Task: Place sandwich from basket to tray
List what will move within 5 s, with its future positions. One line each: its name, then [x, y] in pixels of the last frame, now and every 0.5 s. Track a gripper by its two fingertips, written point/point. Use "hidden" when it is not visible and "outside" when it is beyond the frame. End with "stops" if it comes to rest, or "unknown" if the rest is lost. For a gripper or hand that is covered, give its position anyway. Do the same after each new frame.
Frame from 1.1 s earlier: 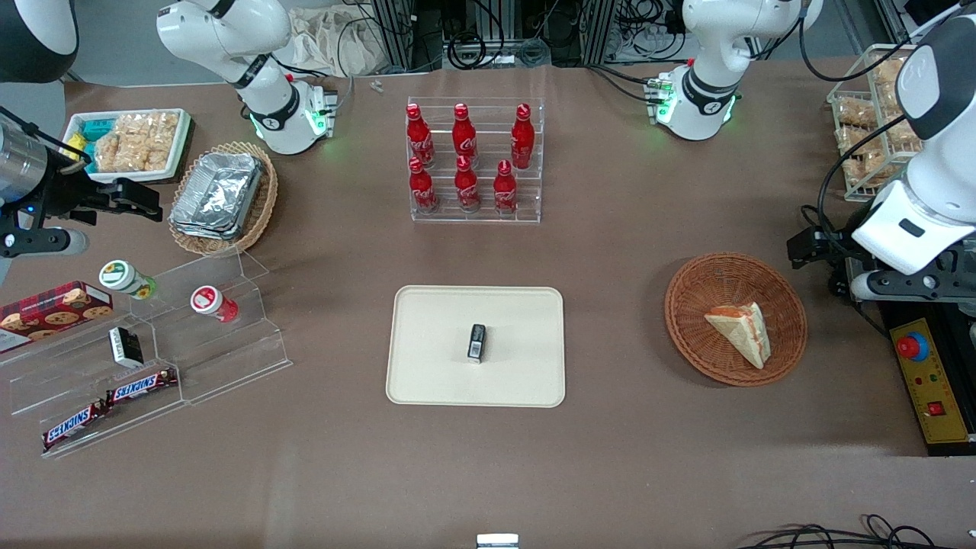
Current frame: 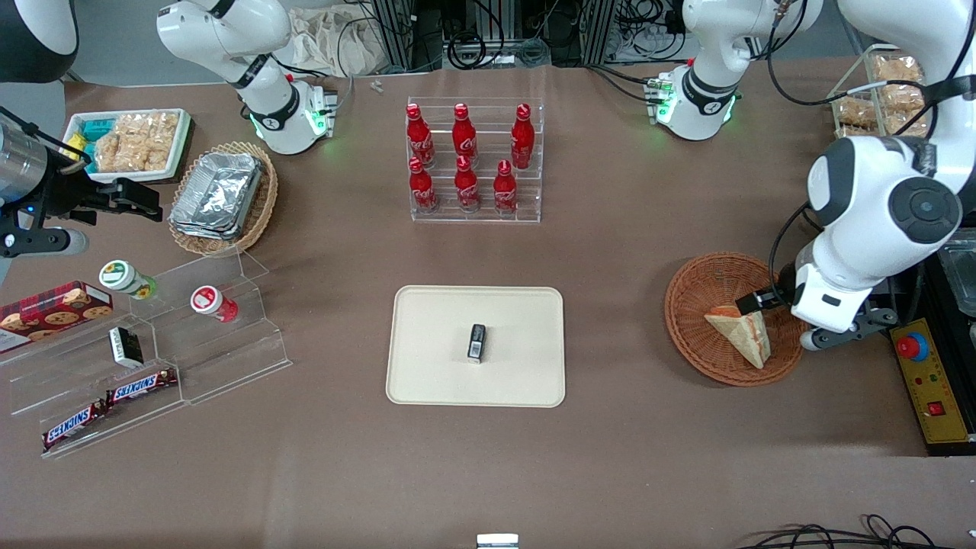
triangular sandwich: [741, 331] [741, 331] [741, 331] [741, 331] [742, 331] [744, 332] [747, 332] [751, 323] [714, 317] [618, 325] [555, 343]
gripper: [747, 318]/[792, 302] [742, 332]/[780, 311] [734, 340]/[769, 318] [730, 341]/[762, 317] [726, 342]/[757, 317] [732, 339]/[747, 326] [739, 337]/[746, 331] [768, 321]/[776, 317] [708, 305]/[717, 303] [608, 313]/[617, 313] [548, 332]/[555, 333]

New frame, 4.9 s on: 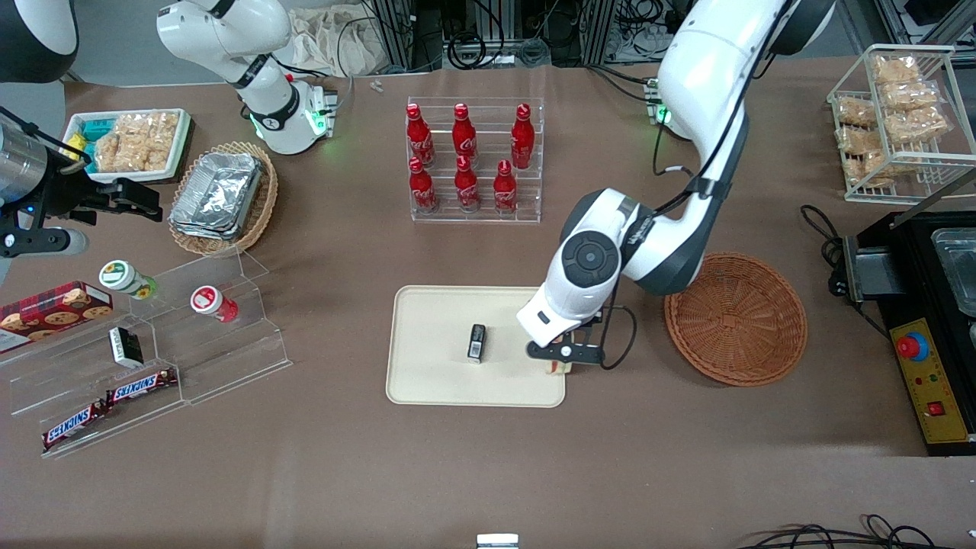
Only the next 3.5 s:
triangular sandwich: [560, 339] [543, 353] [535, 357] stops
gripper: [555, 327]/[563, 328] [537, 346]/[544, 347] [528, 347]/[542, 349] [514, 345]/[556, 351] [522, 346]/[568, 351] [602, 303]/[657, 303] [702, 243]/[759, 239] [796, 240]/[854, 233]

